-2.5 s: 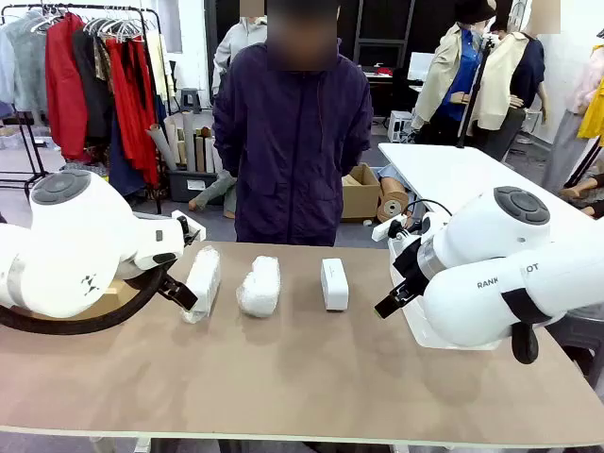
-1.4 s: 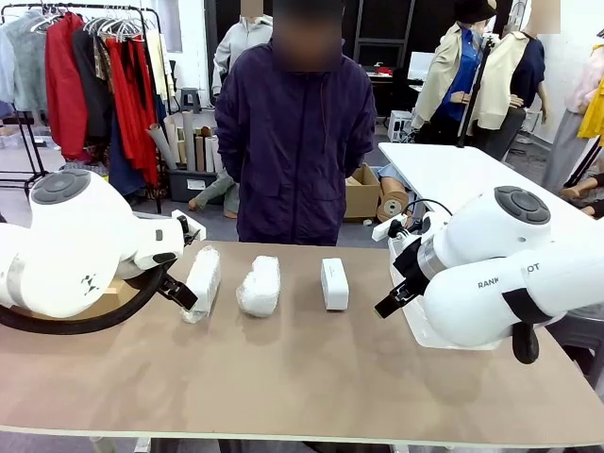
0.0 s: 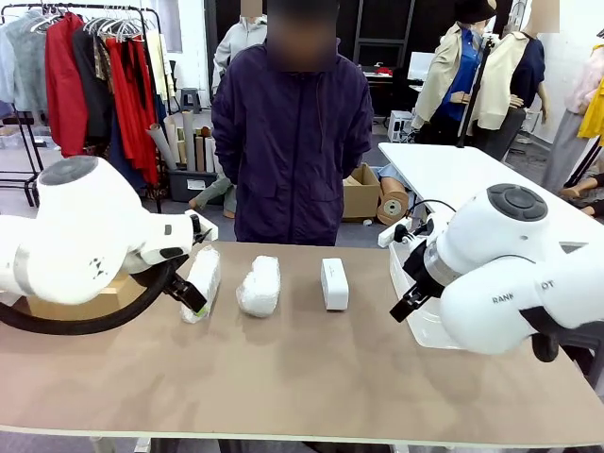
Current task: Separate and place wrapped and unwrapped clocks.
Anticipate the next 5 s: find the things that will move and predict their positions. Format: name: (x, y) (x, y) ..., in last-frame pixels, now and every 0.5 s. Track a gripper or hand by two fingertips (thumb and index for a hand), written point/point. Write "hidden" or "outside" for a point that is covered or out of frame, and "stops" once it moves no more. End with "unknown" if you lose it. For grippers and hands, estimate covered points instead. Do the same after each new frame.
hand on the left: outside outside outside outside outside outside outside outside outside (220, 245)/(212, 255) (224, 216)/(218, 213)
hand on the right: outside outside outside outside outside outside outside outside outside (335, 250)/(340, 260) (348, 249)/(352, 259)
robot's left gripper: (200, 311)/(172, 290) (201, 281)/(178, 262) (204, 287)/(182, 267) (205, 286)/(182, 266) (201, 268)/(188, 250) (170, 227)/(177, 208) (145, 213)/(160, 186) (145, 201)/(159, 175) (141, 189)/(153, 171) stops
robot's right gripper: (424, 293)/(397, 317) (436, 300)/(406, 331) (440, 299)/(410, 328) (435, 296)/(406, 325) (401, 272)/(374, 295) (399, 223)/(381, 241) (409, 211)/(404, 228) (415, 204)/(420, 226) (421, 188)/(427, 209) stops

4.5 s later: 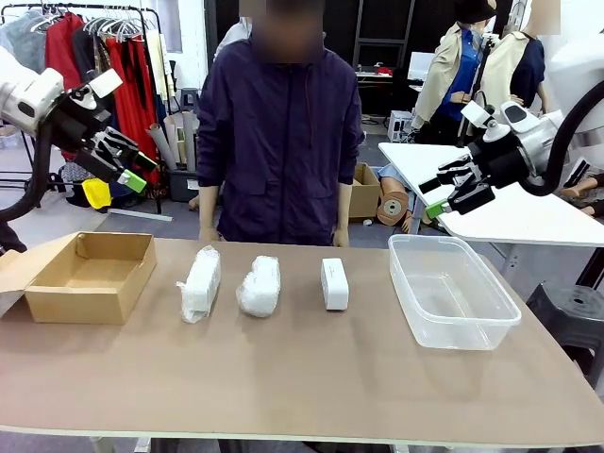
hand on the left: (220, 245)/(212, 255) (224, 216)/(218, 213) (235, 214)/(217, 226) (238, 219)/(218, 232) (234, 225)/(213, 240) (233, 223)/(213, 238) (232, 221)/(213, 236) (233, 221)/(214, 235) (234, 220)/(216, 233) stops
hand on the right: (335, 250)/(340, 260) (348, 249)/(352, 259) (355, 248)/(359, 259) (359, 249)/(362, 260) (361, 250)/(364, 260) (358, 250)/(362, 260) (356, 251)/(360, 260) stops
robot's left gripper: (142, 187)/(154, 169) (141, 187)/(153, 169) (141, 187)/(153, 169) (141, 187)/(153, 169) (141, 187)/(153, 169) (141, 187)/(153, 169) (163, 197)/(168, 181) (190, 216)/(174, 197) (190, 231)/(172, 212) (190, 233)/(164, 216) (211, 244)/(173, 239)

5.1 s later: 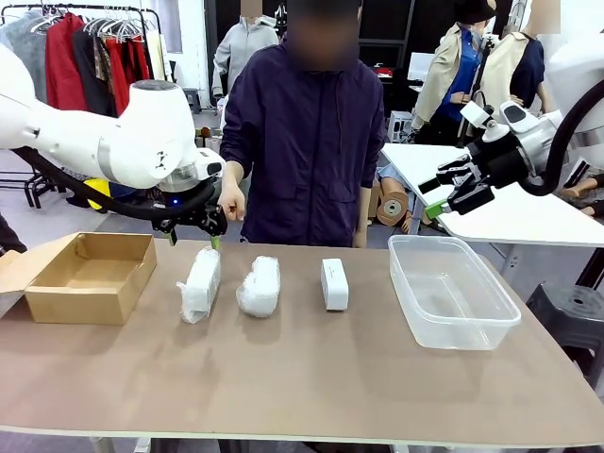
long bubble-wrapped clock: (200, 284) (200, 284) (200, 284) (199, 284) (197, 285) (193, 277) (184, 240) (183, 209) (185, 182) (186, 165) (186, 166)
hand on the left: (237, 219)/(219, 232) (240, 219)/(222, 232) (241, 220)/(224, 233) (241, 220)/(223, 233) (240, 219)/(222, 232) (240, 220)/(226, 231) (238, 236)/(232, 243) (233, 241)/(226, 250) (227, 244)/(221, 254) (221, 246)/(216, 256) (219, 246)/(213, 256)
hand on the right: (353, 251)/(357, 260) (353, 251)/(357, 260) (354, 251)/(358, 260) (354, 250)/(357, 259) (353, 249)/(357, 259) (352, 248)/(356, 259) (351, 248)/(354, 259) (344, 249)/(347, 259) (335, 250)/(339, 259) (329, 250)/(333, 260) (327, 250)/(330, 260)
robot's left gripper: (214, 246)/(176, 242) (215, 253)/(177, 249) (214, 272)/(179, 265) (216, 280)/(182, 272) (210, 282)/(189, 277) (207, 278)/(189, 273) (198, 237)/(179, 230) (205, 189)/(184, 180) (204, 159)/(183, 150) stops

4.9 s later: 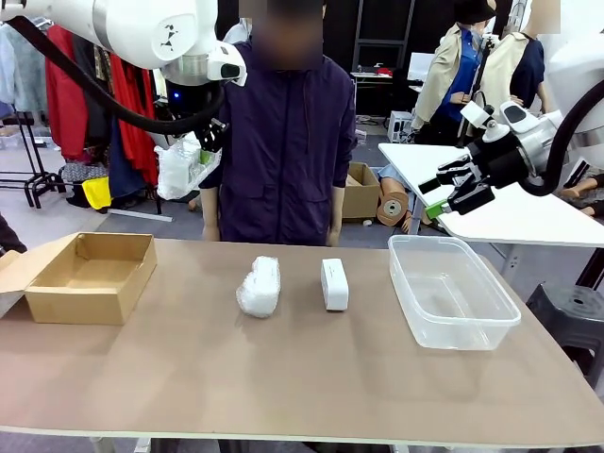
long bubble-wrapped clock: (186, 165) (186, 168) (188, 170) (169, 173) (124, 183) (96, 199) (86, 206) (81, 216) (75, 238) (73, 252) (73, 265)
robot's left gripper: (204, 160)/(184, 151) (204, 162)/(183, 153) (205, 163)/(184, 154) (197, 164)/(175, 157) (137, 179)/(114, 169) (108, 194)/(86, 185) (100, 201)/(78, 193) (101, 202)/(78, 194) (88, 230)/(65, 227) (88, 246)/(66, 242) (85, 260)/(64, 256)

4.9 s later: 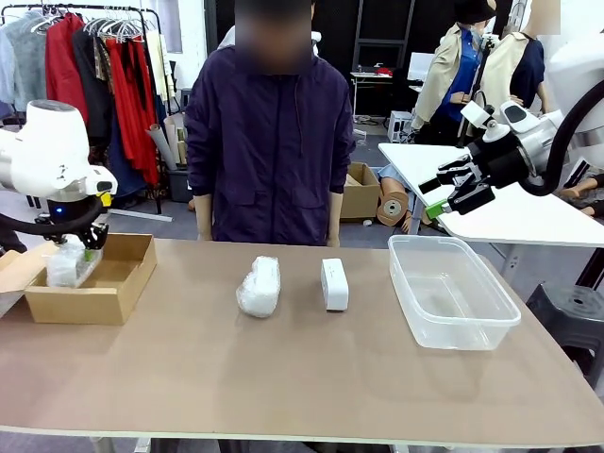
hand on the left: (213, 249)/(208, 259) (214, 249)/(208, 258) (215, 248)/(210, 258) (215, 248)/(210, 258) (214, 249)/(209, 259) (211, 248)/(207, 258) (212, 248)/(207, 258) (214, 247)/(209, 257) (222, 246)/(216, 255) (228, 244)/(223, 254) (232, 243)/(226, 253)
hand on the right: (327, 253)/(331, 262) (327, 253)/(331, 262) (327, 253)/(332, 263) (326, 254)/(330, 263) (326, 254)/(329, 263) (324, 254)/(327, 263) (325, 254)/(328, 263) (327, 254)/(330, 263) (332, 252)/(336, 262) (337, 251)/(341, 261) (342, 253)/(345, 262)
robot's left gripper: (86, 259)/(64, 254) (85, 260)/(63, 255) (85, 261)/(64, 257) (85, 264)/(64, 259) (91, 262)/(60, 255) (96, 252)/(58, 243) (98, 245)/(59, 236) (98, 246)/(59, 237) (98, 246)/(59, 236) (121, 247)/(91, 234) (156, 235)/(143, 225)

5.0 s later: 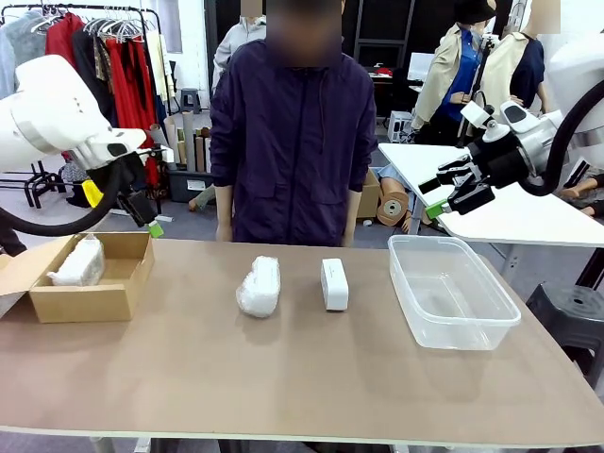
hand on the left: (232, 243)/(226, 253) (239, 243)/(233, 253) (246, 243)/(240, 252) (254, 243)/(247, 250) (260, 234)/(255, 240) (274, 211)/(262, 218) (286, 215)/(267, 232) (284, 213)/(265, 230) (281, 213)/(267, 228) (282, 211)/(268, 225) (282, 210)/(270, 224)
hand on the right: (342, 253)/(345, 262) (347, 253)/(350, 262) (350, 253)/(353, 262) stops
robot's left gripper: (156, 235)/(143, 225) (150, 228)/(156, 213) (156, 213)/(170, 196) (160, 212)/(175, 193) (160, 211)/(176, 192) (160, 211)/(176, 192) (160, 211)/(176, 192) (160, 211)/(176, 192) (169, 211)/(184, 192) (210, 209)/(223, 193) (241, 215)/(228, 195)

